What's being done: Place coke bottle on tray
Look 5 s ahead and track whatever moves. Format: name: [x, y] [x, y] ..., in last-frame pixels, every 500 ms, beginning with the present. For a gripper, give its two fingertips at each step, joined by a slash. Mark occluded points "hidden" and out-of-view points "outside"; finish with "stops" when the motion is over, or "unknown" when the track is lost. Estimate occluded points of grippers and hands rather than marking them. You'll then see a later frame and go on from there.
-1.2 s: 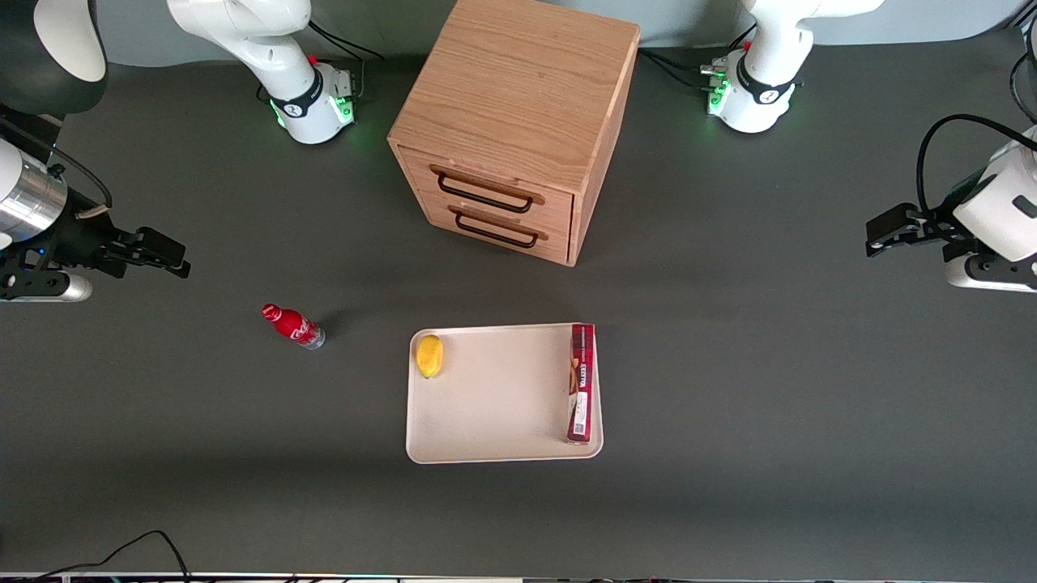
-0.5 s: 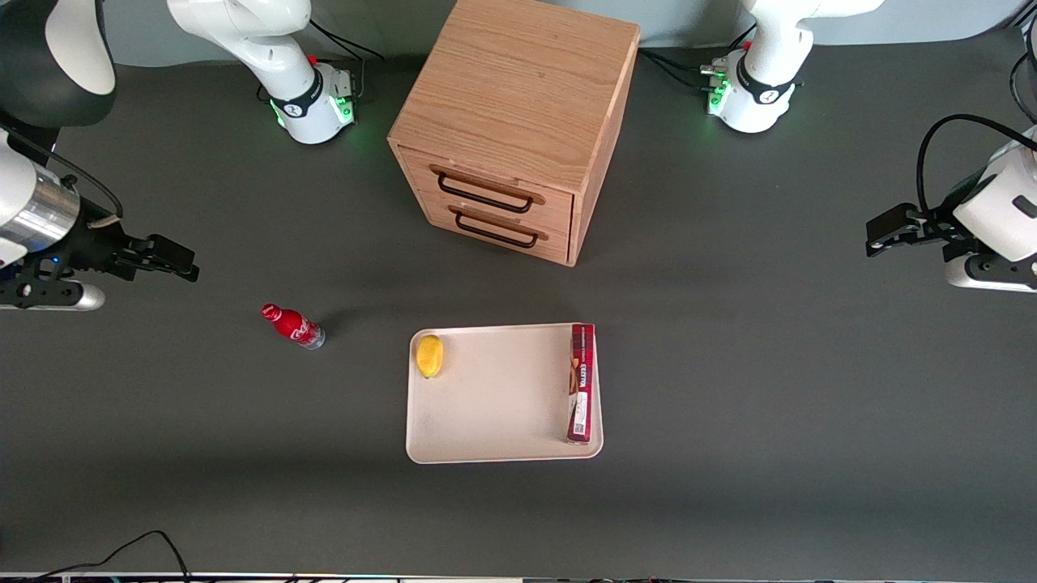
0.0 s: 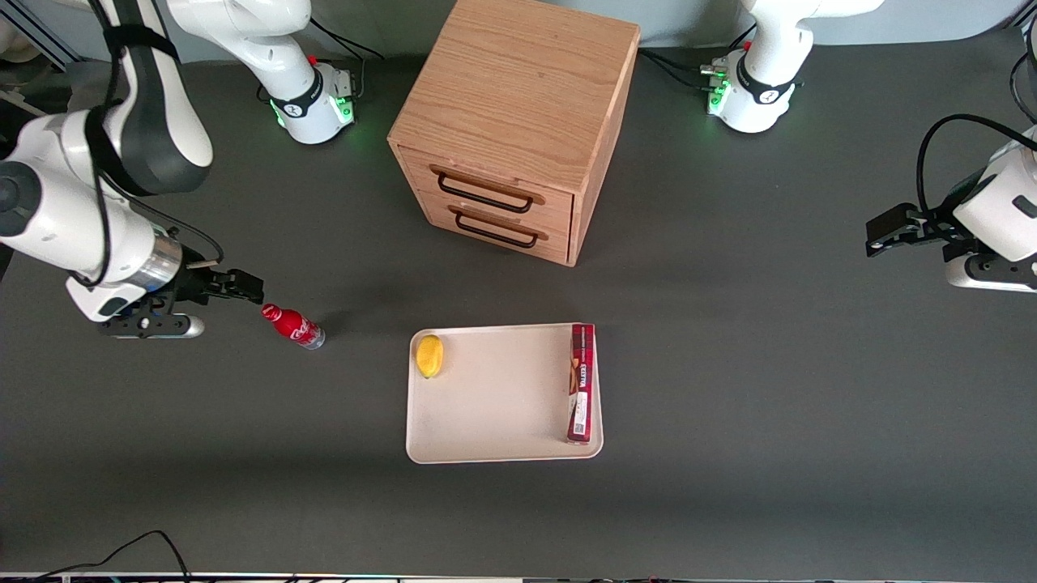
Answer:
red coke bottle: [295, 327] [295, 327] [295, 327] [295, 327] [295, 327] [286, 319] [244, 289] [243, 286] [345, 340] [393, 406] [419, 432]
gripper: [209, 300]/[260, 299] [242, 304]/[288, 300] [247, 306]/[291, 302] [249, 315]/[292, 311] [263, 317]/[284, 316] [264, 314]/[279, 313] [202, 276]/[220, 275] [154, 264]/[174, 264] [312, 335]/[330, 339] [367, 399]/[384, 405] [394, 417]/[410, 424]

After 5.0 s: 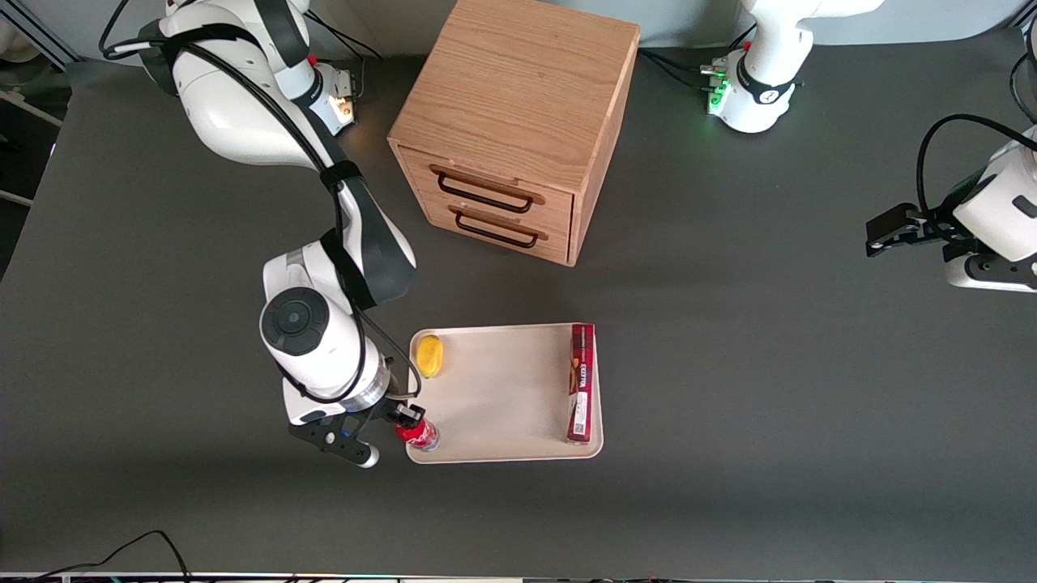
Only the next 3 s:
gripper: [393, 417]/[408, 424] [406, 414]/[421, 421] [406, 412]/[428, 422] [376, 399]/[423, 419] [262, 336]/[315, 349] [176, 281]/[231, 284] [136, 261]/[193, 260]

